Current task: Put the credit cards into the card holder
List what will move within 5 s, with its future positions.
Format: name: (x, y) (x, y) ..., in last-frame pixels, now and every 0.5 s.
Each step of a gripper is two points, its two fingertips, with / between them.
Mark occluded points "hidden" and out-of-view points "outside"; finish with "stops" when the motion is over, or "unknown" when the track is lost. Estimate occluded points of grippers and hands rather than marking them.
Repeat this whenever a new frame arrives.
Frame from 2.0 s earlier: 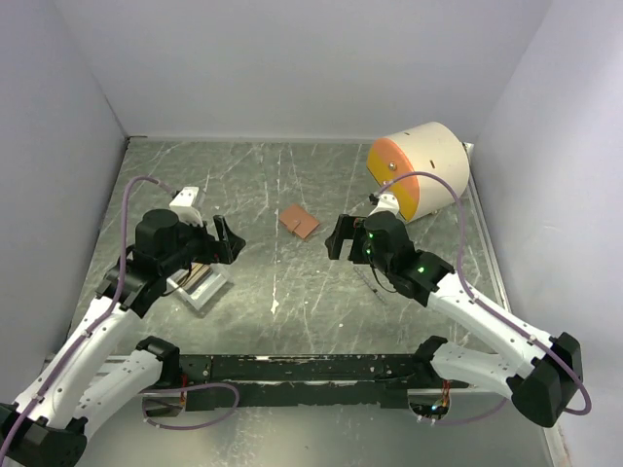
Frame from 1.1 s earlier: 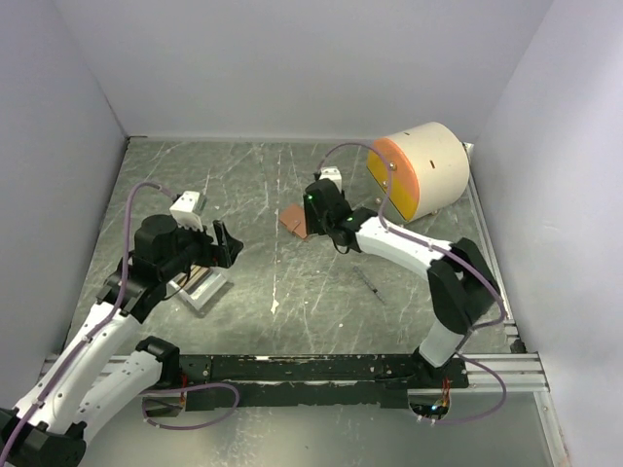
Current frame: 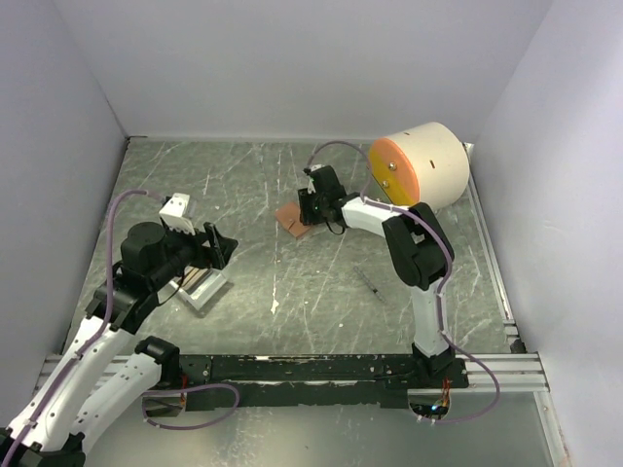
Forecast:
brown leather card holder: (294, 220) (304, 236) (312, 259) (305, 269) (306, 273) (306, 276) (308, 278) (312, 278) stops
robot's left gripper: (208, 235)/(235, 240) (224, 242)/(240, 244) (254, 258)/(268, 258) (281, 278)/(295, 278) (289, 286)/(303, 285) (291, 283)/(302, 283) (298, 282)/(298, 282) (297, 278)/(297, 278) stops
robot's right gripper: (301, 221)/(311, 219) (316, 239)/(319, 239) (322, 261)/(324, 261) (311, 274)/(313, 274) (310, 277)/(312, 277) (309, 279)/(311, 279) (311, 280)/(313, 280) (322, 282)/(327, 282) (320, 277)/(335, 277) (301, 288)/(319, 286) (301, 289)/(319, 286)

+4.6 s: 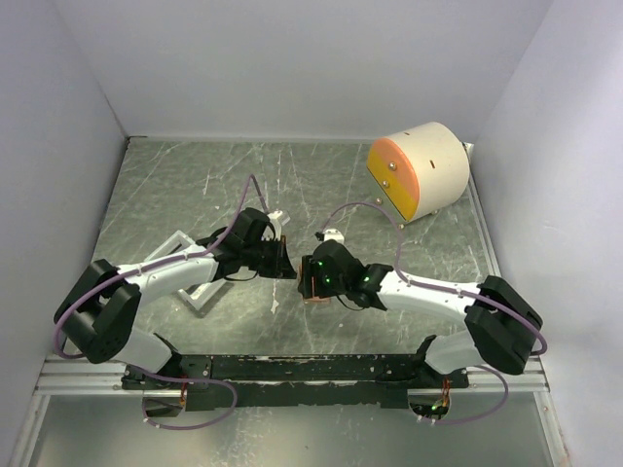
brown leather card holder: (314, 283) (313, 281) (312, 280) (314, 285) (313, 291) (306, 291) (307, 293) (311, 292) (316, 292) stops
robot's left gripper: (296, 276)/(296, 276) (296, 275)/(296, 275) (292, 279)/(292, 279) (285, 286)/(285, 286) (279, 287)/(279, 287) (280, 287)/(280, 287) (285, 284)/(285, 284) stops
robot's right gripper: (300, 288)/(318, 285) (303, 288)/(319, 285) (320, 282)/(330, 281) (337, 280)/(340, 280) (344, 302)/(354, 302) (318, 277)/(334, 278) (299, 277)/(312, 277) (297, 288)/(313, 287) (302, 294)/(317, 293) (305, 294)/(322, 293) (300, 296)/(318, 294)

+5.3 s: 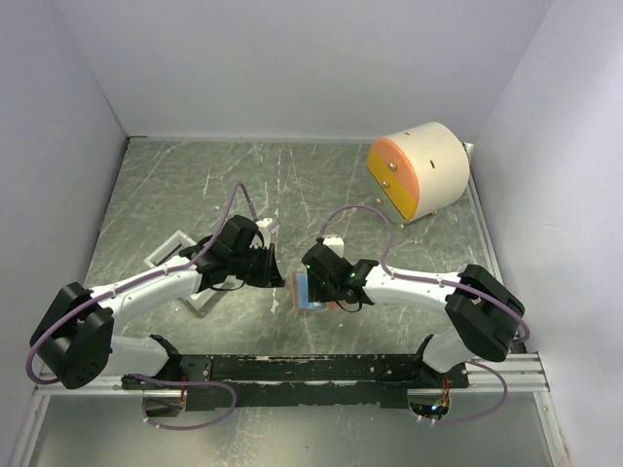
robot's left gripper: (283, 284)/(283, 284) (280, 286)/(280, 286) (280, 287)/(280, 287) (278, 288)/(285, 289) (299, 279)/(300, 279) (306, 282)/(308, 282) (317, 285)/(319, 285) (326, 282)/(328, 281) (319, 277)/(324, 277) (282, 258)/(294, 257) (228, 273)/(247, 270)
robot's right gripper: (310, 294)/(325, 293) (328, 291)/(342, 290) (340, 286)/(354, 285) (335, 281)/(345, 280) (335, 287)/(345, 286) (334, 285)/(343, 284) (325, 277)/(335, 277) (307, 284)/(318, 283) (314, 289)/(326, 287) (315, 293)/(328, 291) (315, 294)/(329, 293)

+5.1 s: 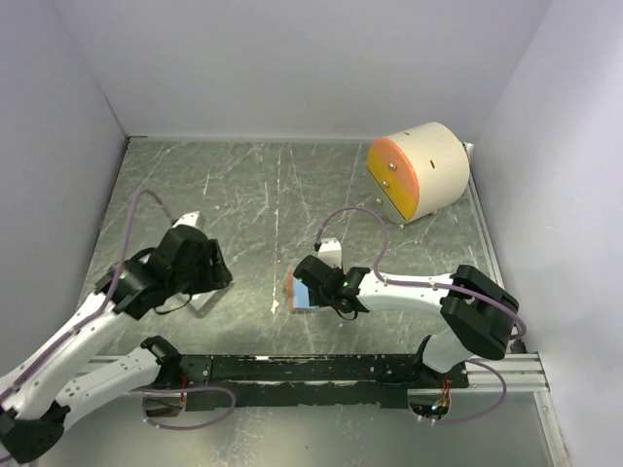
robot's left gripper: (210, 280)/(231, 275) (189, 289)/(210, 287) (197, 244)/(219, 250) (171, 251)/(191, 261) (184, 256)/(200, 267) (198, 256)/(212, 266) (206, 254)/(220, 265) (198, 260)/(215, 273) (194, 263)/(205, 272) (183, 256)/(192, 263) (174, 249)/(184, 257)

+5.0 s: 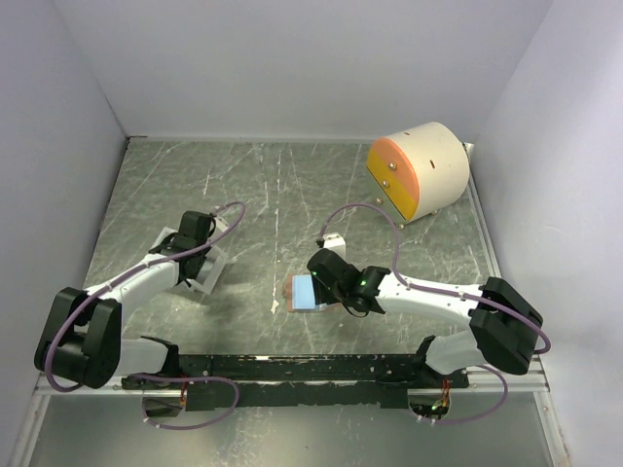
white card tray: (187, 262) (186, 261) (186, 261) (186, 261) (186, 261) (184, 260) (178, 258) stops
gray credit card with black stripe: hidden hidden hidden hidden hidden hidden hidden hidden hidden (259, 259) (281, 270)
robot's left gripper: (174, 249)/(183, 257) (171, 246)/(176, 251) (168, 246)/(176, 253) (166, 241)/(172, 246) (168, 244)/(175, 252) (169, 244)/(170, 246) (169, 239)/(169, 239) (176, 242)/(176, 242) (180, 217)/(180, 217) (234, 237)/(234, 237) (281, 261)/(281, 261)

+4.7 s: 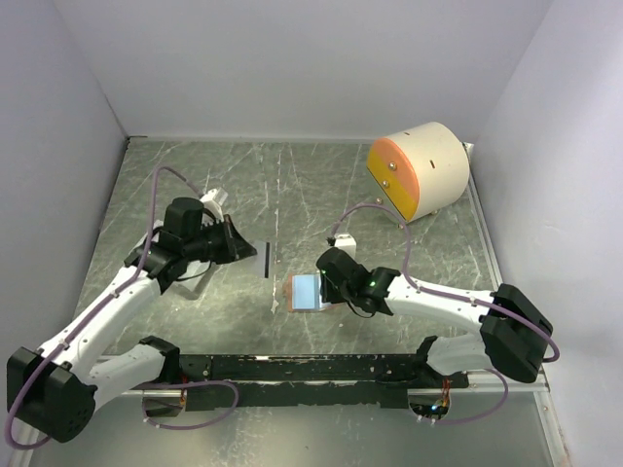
gray credit card with black stripe: (259, 259) (300, 279) (311, 291) (314, 294) (315, 293) (316, 292) (319, 291) (321, 291) (323, 291) (327, 292) (331, 294)
robot's left gripper: (256, 251)/(256, 251) (294, 270)/(294, 270) (307, 283)/(307, 283) (309, 287)/(309, 287) (309, 288)/(309, 288) (309, 285)/(309, 285) (315, 284)/(315, 284) (313, 282)/(313, 282) (316, 285)/(316, 285) (318, 285)/(318, 285) (323, 288)/(323, 288)
robot's right gripper: (322, 291)/(331, 290) (333, 291)/(339, 290) (338, 295)/(344, 295) (339, 298)/(345, 298) (339, 299)/(344, 298) (339, 299)/(344, 298) (338, 300)/(344, 300) (339, 300)/(344, 300) (345, 294)/(354, 295) (344, 298)/(352, 299) (344, 298)/(351, 299)

